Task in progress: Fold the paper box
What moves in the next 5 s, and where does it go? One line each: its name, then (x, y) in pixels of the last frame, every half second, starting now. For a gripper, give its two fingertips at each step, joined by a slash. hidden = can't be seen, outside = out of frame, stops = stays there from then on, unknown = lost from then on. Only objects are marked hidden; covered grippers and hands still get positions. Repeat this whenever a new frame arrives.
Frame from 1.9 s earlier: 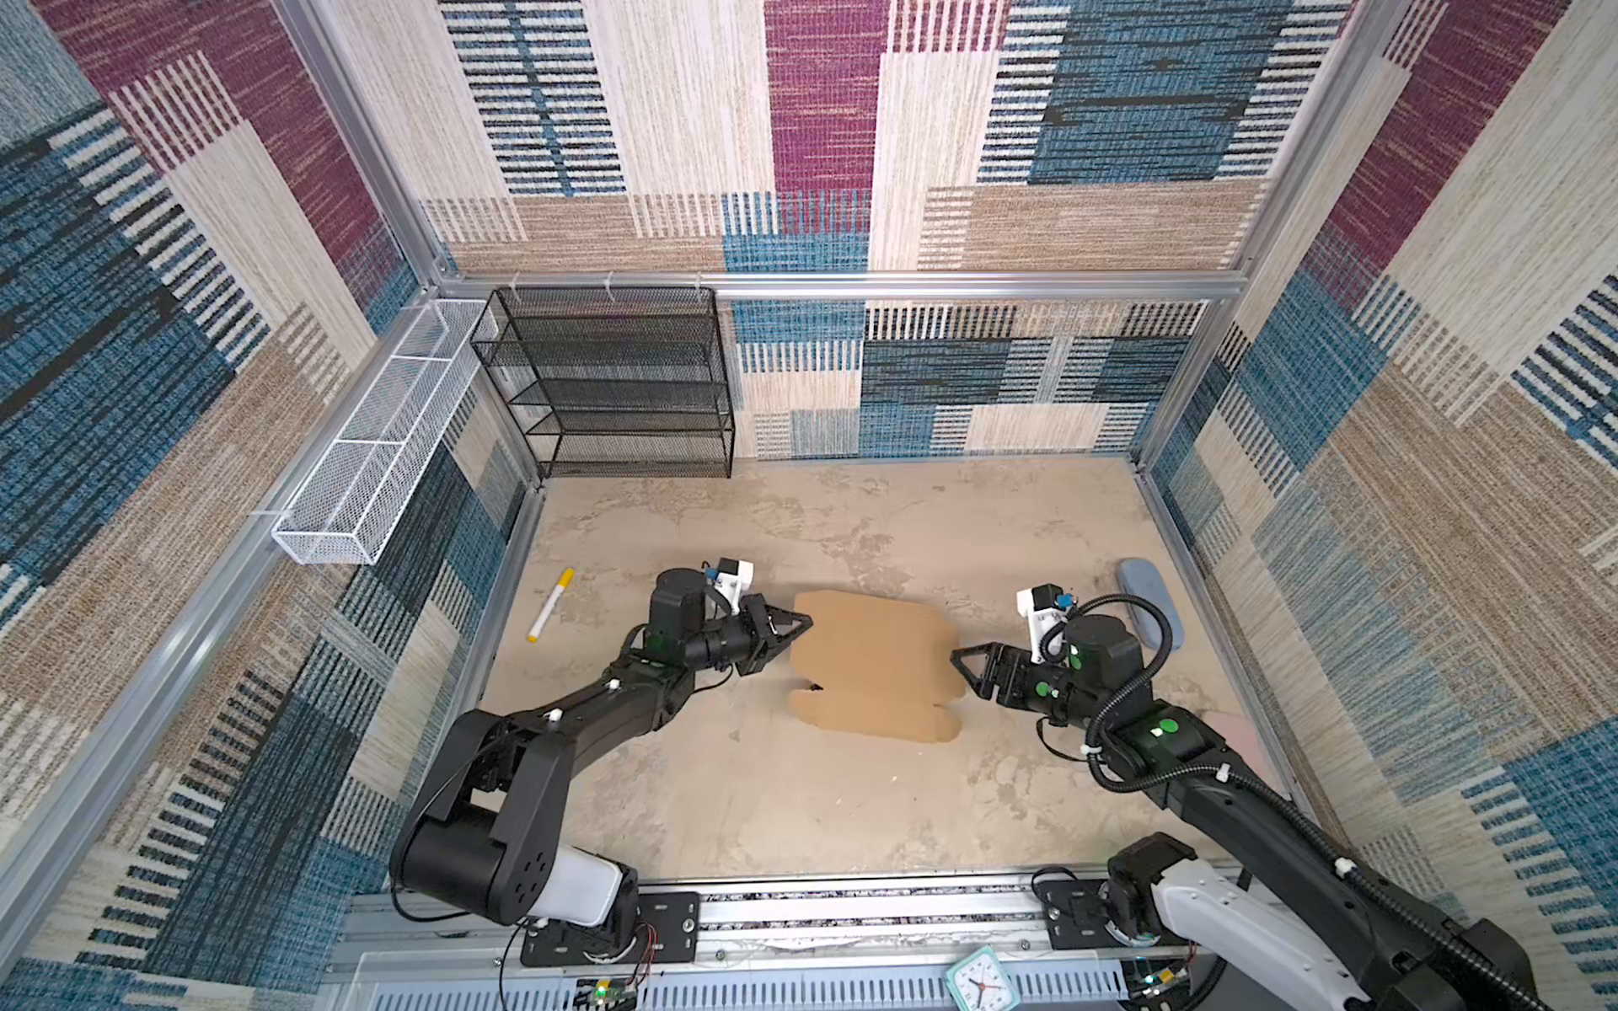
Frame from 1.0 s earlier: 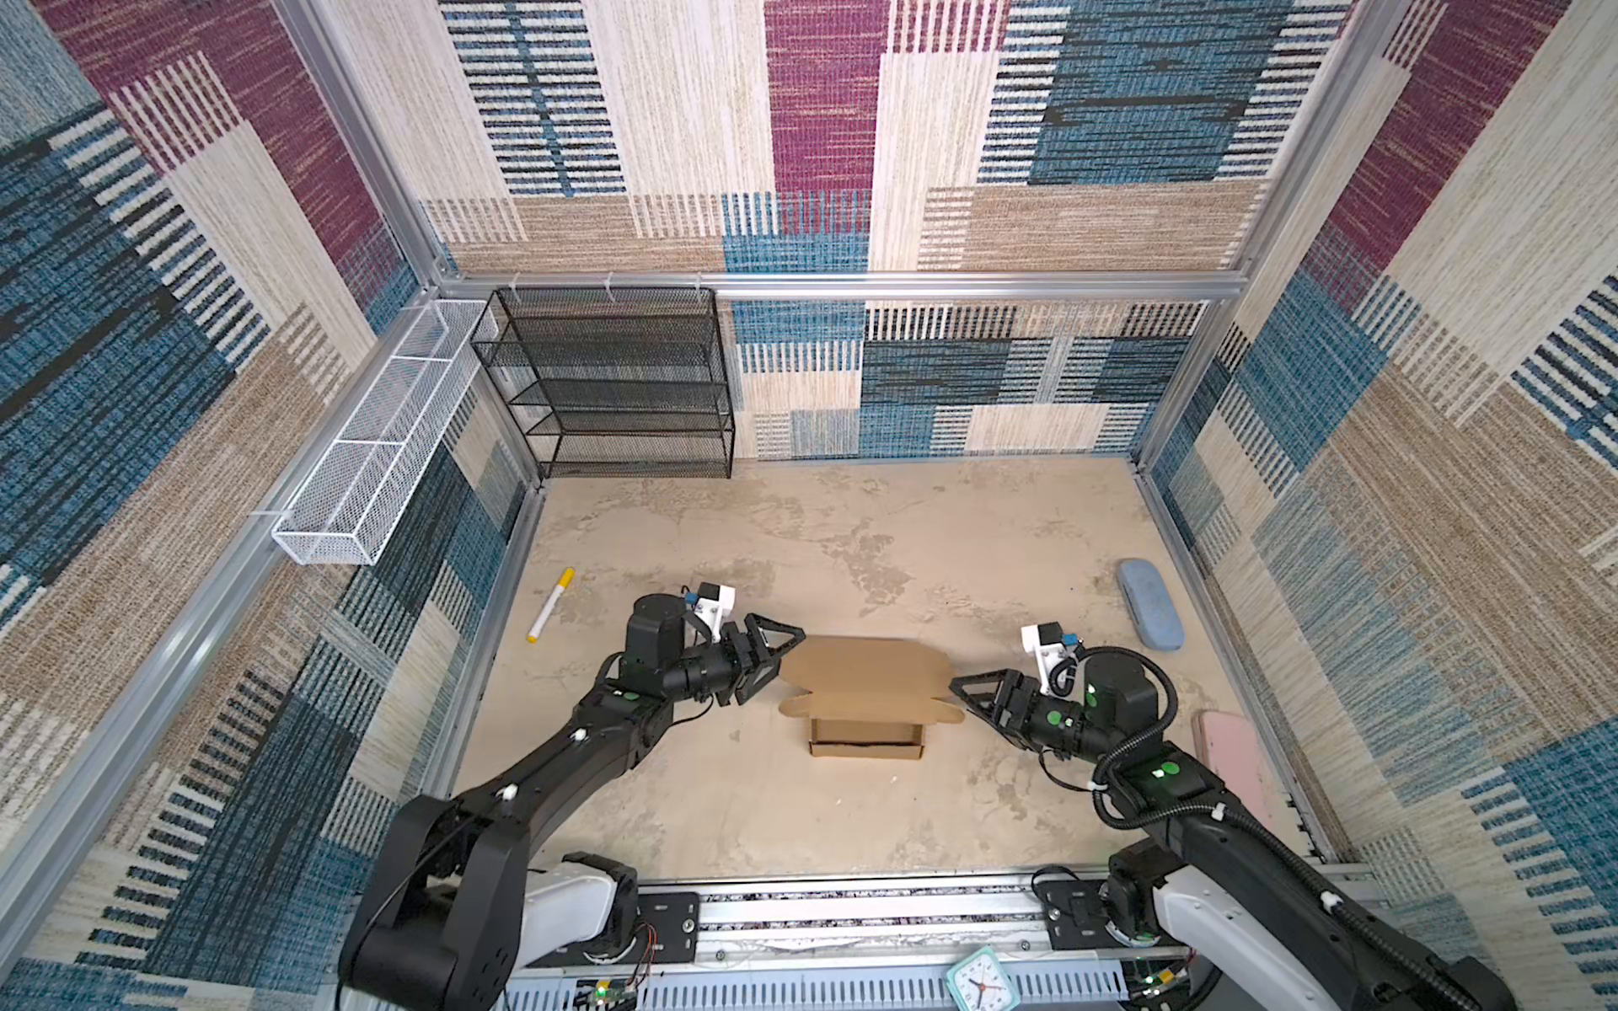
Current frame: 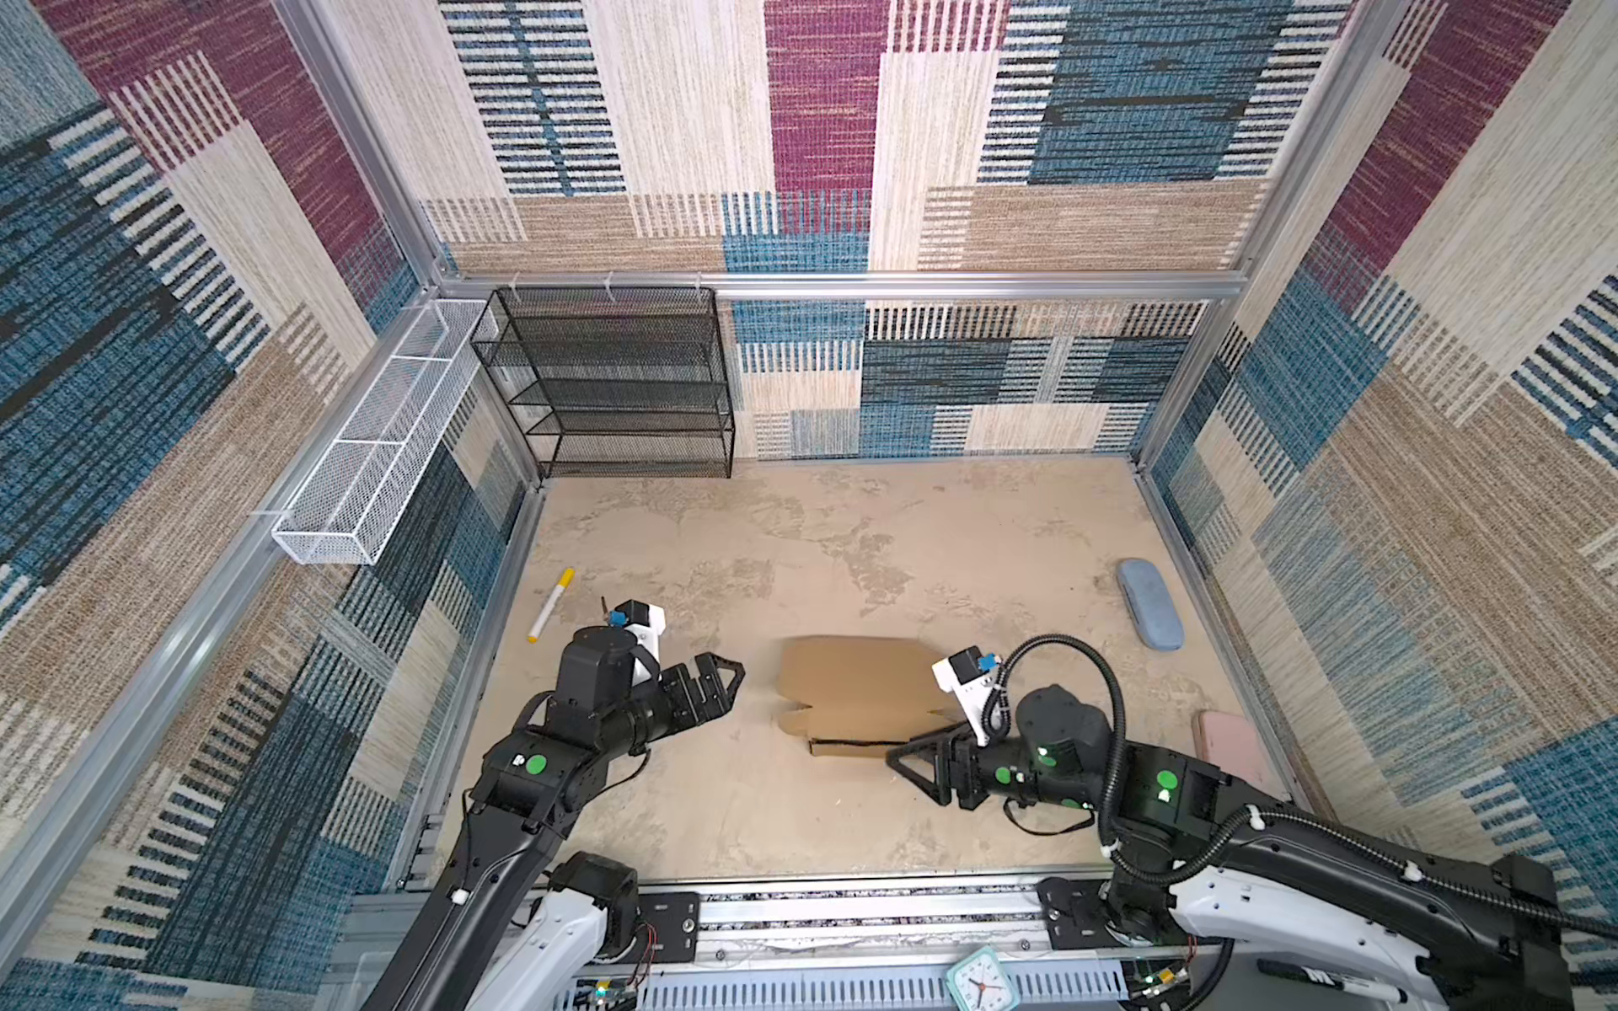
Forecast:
brown cardboard box: (870, 693) (870, 689) (870, 686) (870, 691) (868, 664) (866, 638) (864, 618) (862, 609) stops
robot's left gripper: (685, 692)/(741, 670) (687, 706)/(743, 683) (690, 713)/(745, 688) (703, 712)/(757, 691) (708, 694)/(763, 680) (721, 614)/(780, 630) (751, 610)/(804, 647) (764, 587)/(804, 642) (768, 556)/(803, 611) (769, 554)/(805, 604) (782, 550)/(814, 594)
robot's right gripper: (888, 758)/(909, 745) (868, 766)/(899, 762) (862, 689)/(896, 690) (851, 634)/(887, 636) (842, 590)/(878, 594) (845, 574)/(881, 577) (848, 543)/(885, 549) (852, 536)/(888, 543) stops

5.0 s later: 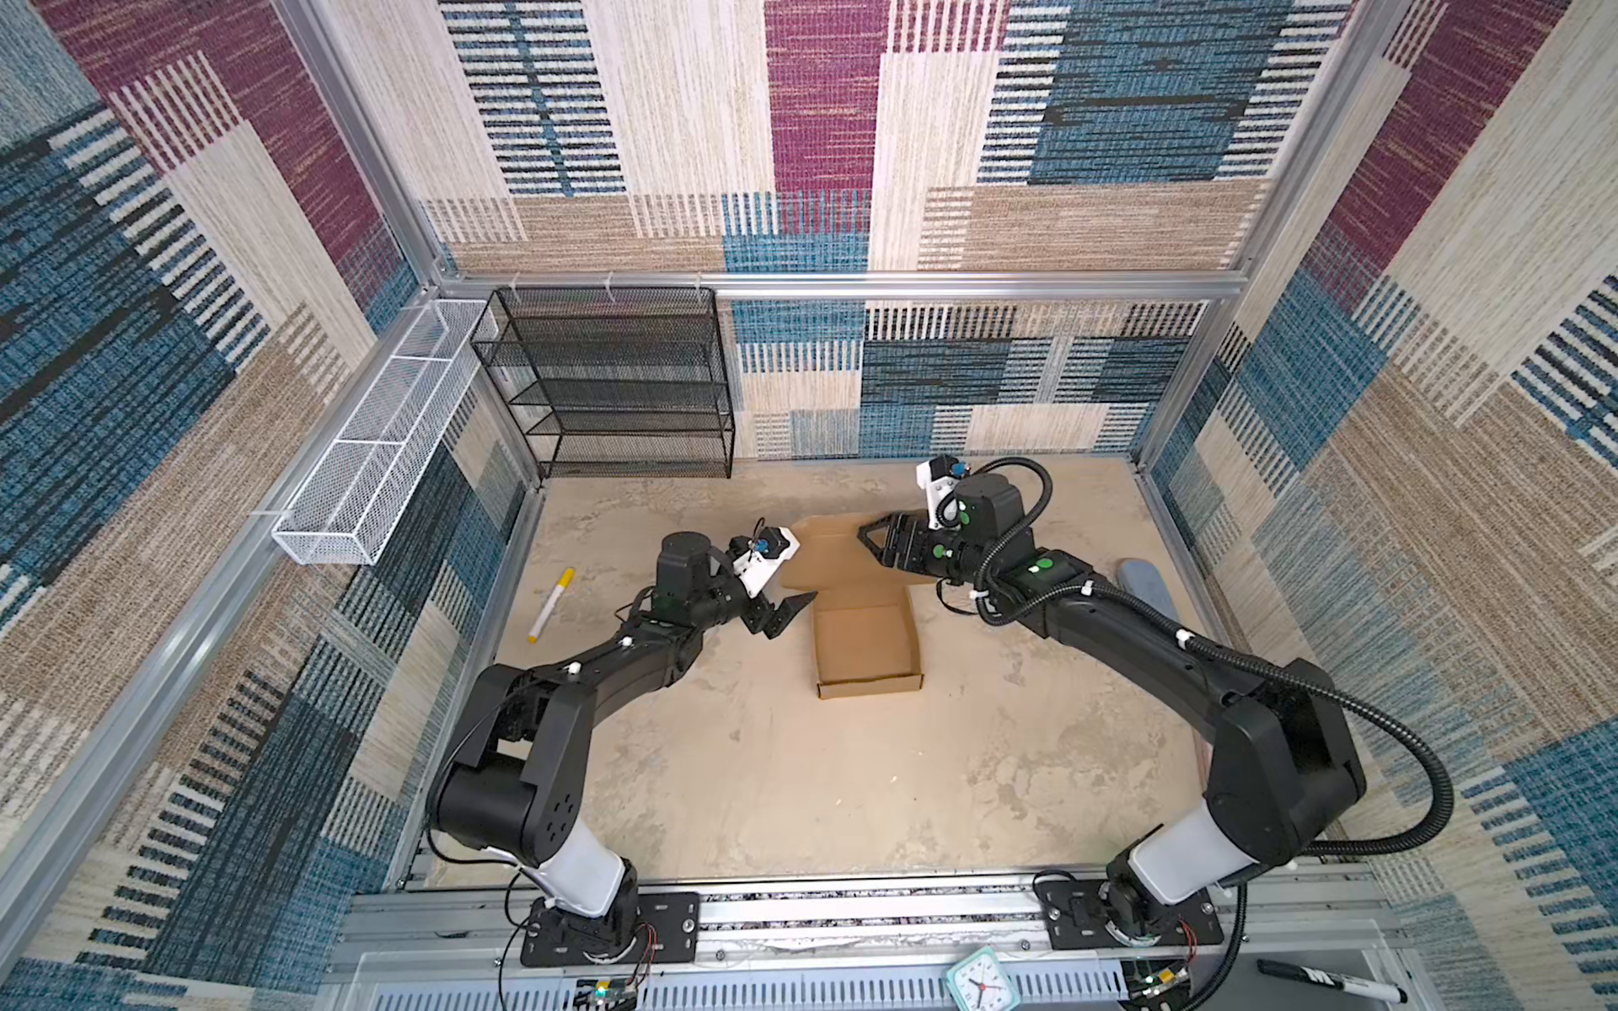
brown cardboard box: (862, 602) (864, 601) (863, 600) (862, 599) (862, 591) (867, 564) (859, 564) (862, 581) stops
robot's left gripper: (782, 550)/(814, 594) (788, 558)/(812, 591) (789, 559)/(806, 579) (793, 556)/(804, 568) (796, 557)/(802, 563) (796, 557)/(798, 559) (790, 568)/(791, 569) (790, 583)/(790, 585) stops
robot's right gripper: (861, 531)/(895, 538) (863, 531)/(896, 539) (863, 534)/(896, 542) (863, 538)/(896, 546) (865, 539)/(897, 546) (895, 536)/(929, 543) (935, 556)/(968, 560) (941, 558)/(963, 552) (930, 541)/(948, 528) (922, 533)/(934, 522) (920, 531)/(929, 522)

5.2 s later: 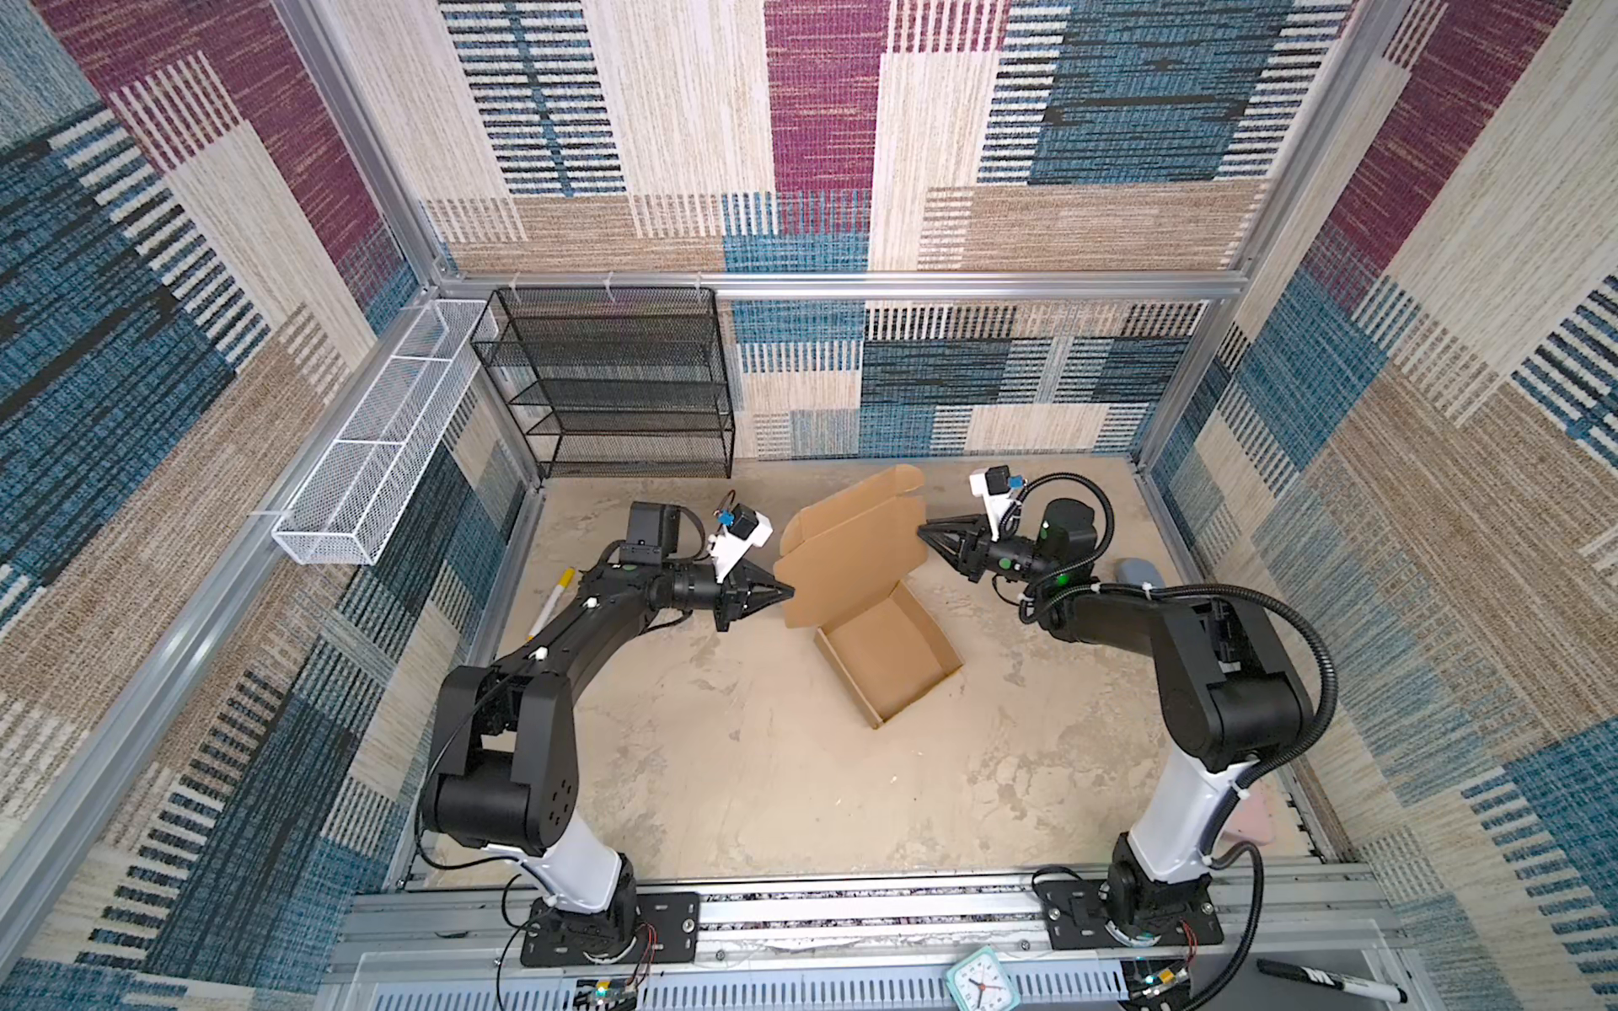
brown cardboard box: (865, 589) (863, 589) (858, 589) (850, 589) (844, 591) (842, 602) (845, 624) (849, 647) (854, 670) (861, 696) (870, 713)
robot's left gripper: (792, 591)/(792, 592) (791, 591)/(792, 593) (790, 591)/(791, 592) (787, 585)/(787, 586) (786, 570)/(787, 572) (787, 585)/(789, 586) (791, 608)/(793, 609) (796, 634)/(799, 635) (800, 653)/(803, 655) (808, 674)/(811, 676) (817, 686)/(820, 688)
robot's right gripper: (921, 528)/(926, 523) (920, 535)/(921, 535) (911, 535)/(915, 530) (898, 544)/(898, 544) (901, 571)/(902, 571) (898, 581)/(898, 581) (892, 600)/(893, 600) (894, 620)/(895, 620) (900, 646)/(901, 646) (904, 665)/(905, 665) (914, 686)/(915, 685)

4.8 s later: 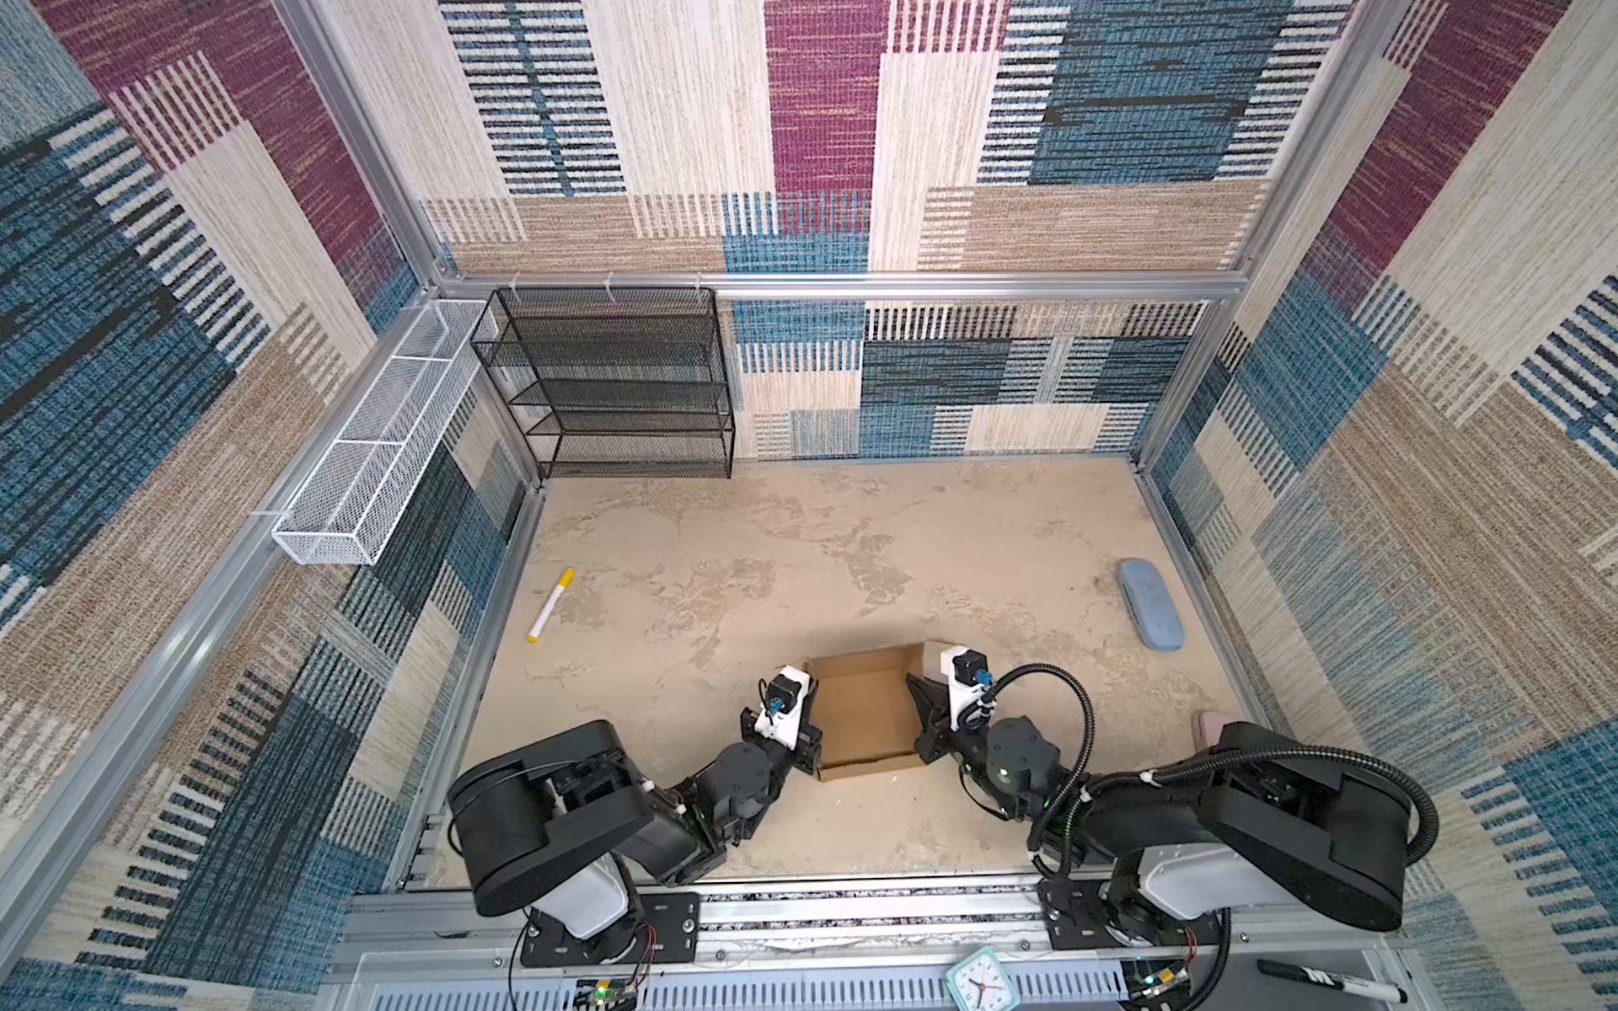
robot's left gripper: (815, 684)/(817, 686) (821, 689)/(823, 691) (824, 697)/(826, 698) (817, 706)/(841, 722) (793, 694)/(854, 734) (792, 692)/(855, 739) (754, 693)/(819, 737) (744, 660)/(814, 695) (757, 619)/(825, 643) (797, 659)/(854, 682) (799, 694)/(852, 714)
robot's right gripper: (908, 679)/(909, 679) (924, 696)/(925, 695) (925, 712)/(926, 712) (931, 717)/(931, 717) (933, 722)/(934, 722) (931, 726)/(935, 725) (929, 729)/(940, 726) (964, 712)/(977, 709) (971, 666)/(987, 664) (892, 669)/(910, 663) (887, 689)/(903, 682)

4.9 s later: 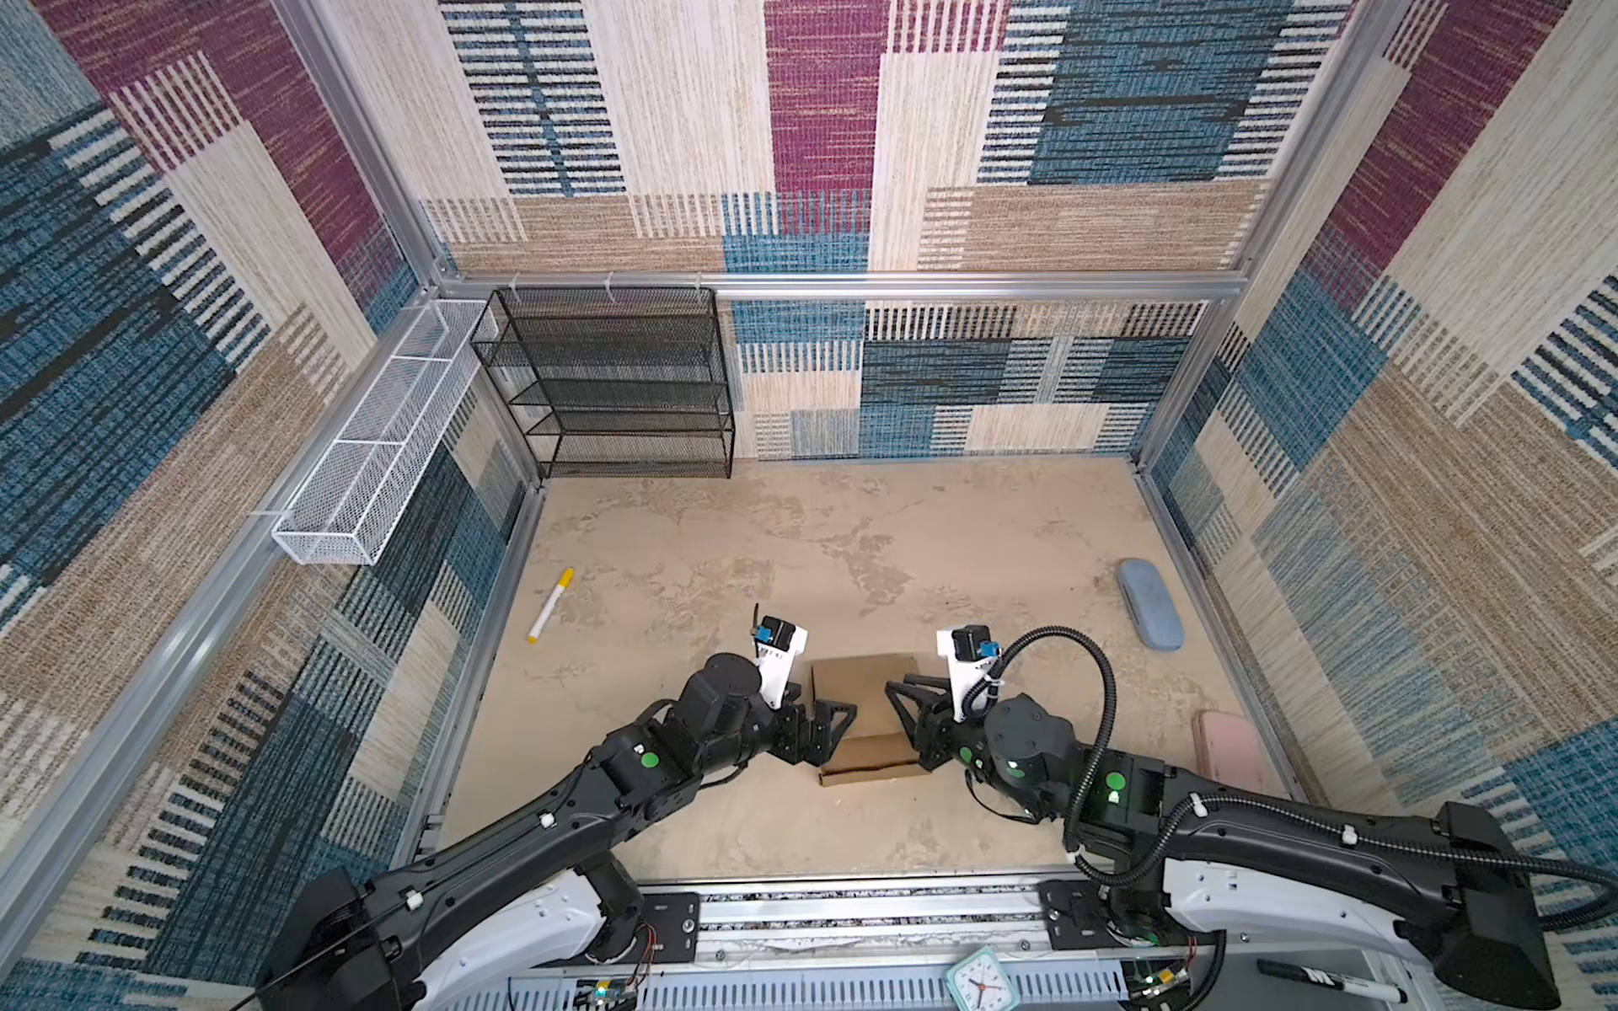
robot's left gripper: (800, 689)/(854, 710) (793, 713)/(845, 729) (787, 731)/(839, 746) (784, 753)/(835, 765) (783, 722)/(836, 737) (762, 731)/(818, 742) (786, 753)/(837, 758) (806, 764)/(852, 765) (822, 761)/(862, 757) (827, 748)/(863, 741) (837, 724)/(864, 719)
robot's right gripper: (888, 686)/(904, 679) (887, 709)/(903, 703) (890, 731)/(906, 726) (903, 750)/(918, 746) (903, 725)/(920, 721) (915, 711)/(952, 704) (917, 727)/(952, 723) (911, 744)/(942, 741) stops

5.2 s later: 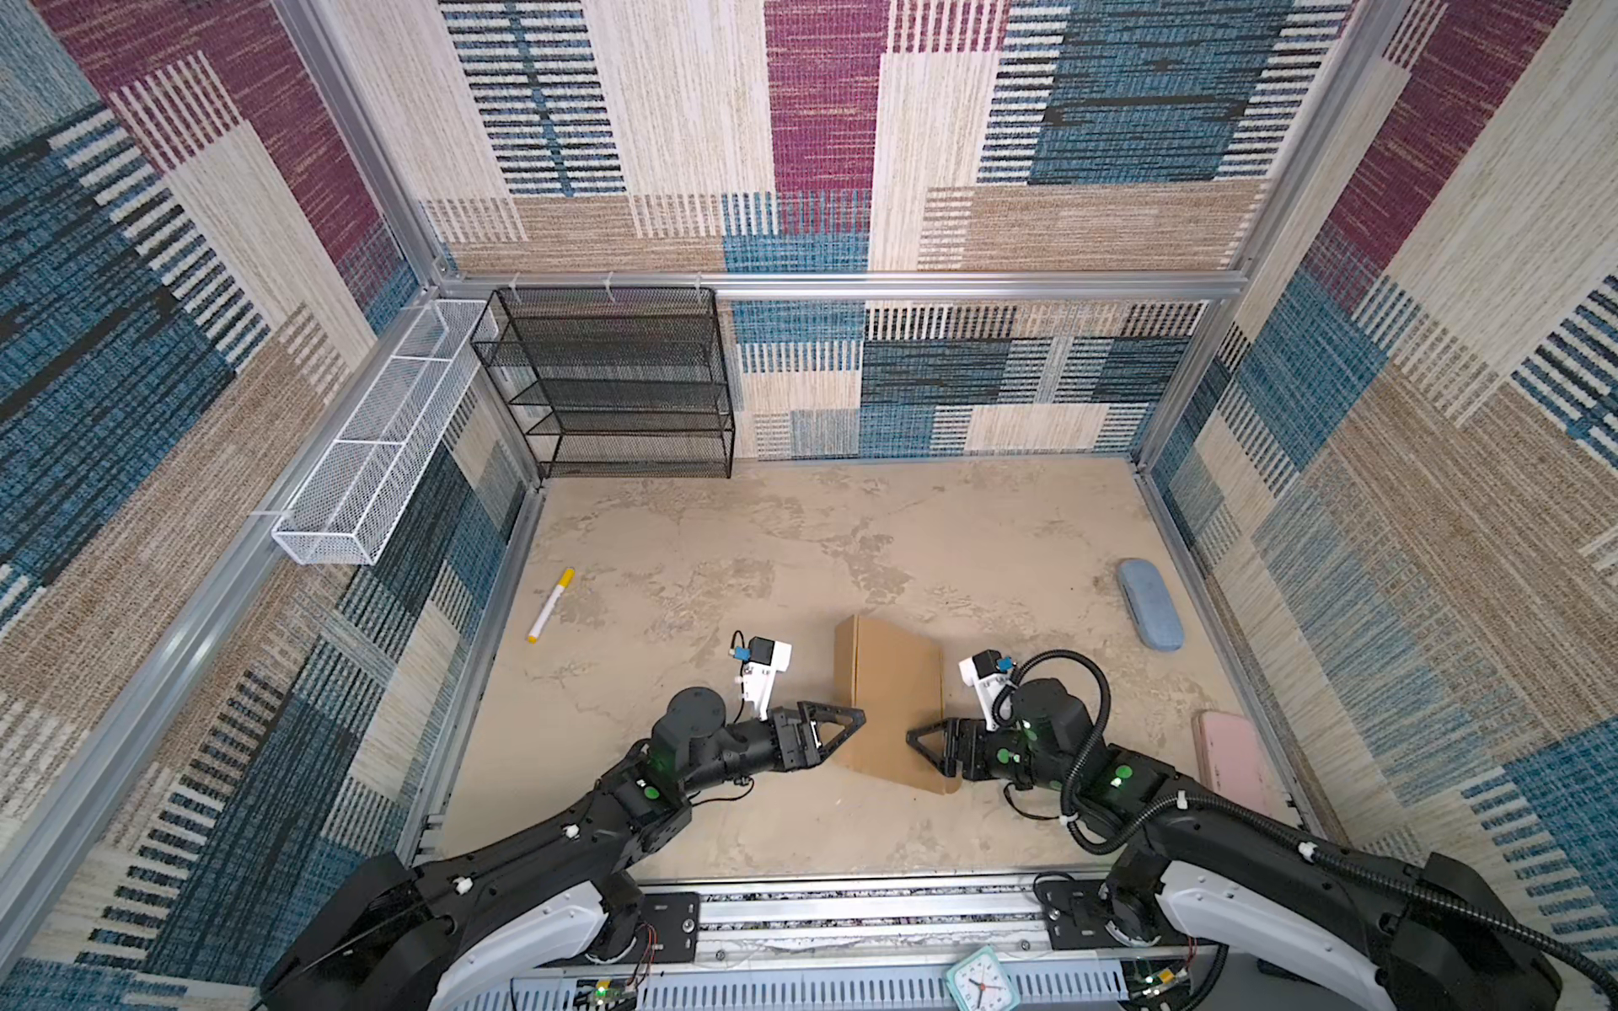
brown cardboard box: (892, 703) (886, 701) (879, 699) (872, 698) (869, 702) (871, 708) (875, 718) (872, 721) (864, 733) stops
robot's left gripper: (837, 722)/(864, 719) (832, 729)/(859, 723) (830, 719)/(852, 708) (822, 736)/(838, 716) (811, 746)/(830, 719) (812, 728)/(829, 694) (816, 698)/(818, 666) (810, 710)/(810, 676) (800, 738)/(807, 696) stops
robot's right gripper: (907, 738)/(936, 738) (907, 728)/(936, 728) (906, 711)/(936, 712) (902, 681)/(928, 685) (892, 679)/(913, 687) (900, 681)/(921, 694) (905, 712)/(926, 733) (907, 698)/(928, 722) (903, 686)/(921, 710) (907, 690)/(924, 715) (916, 687)/(933, 713)

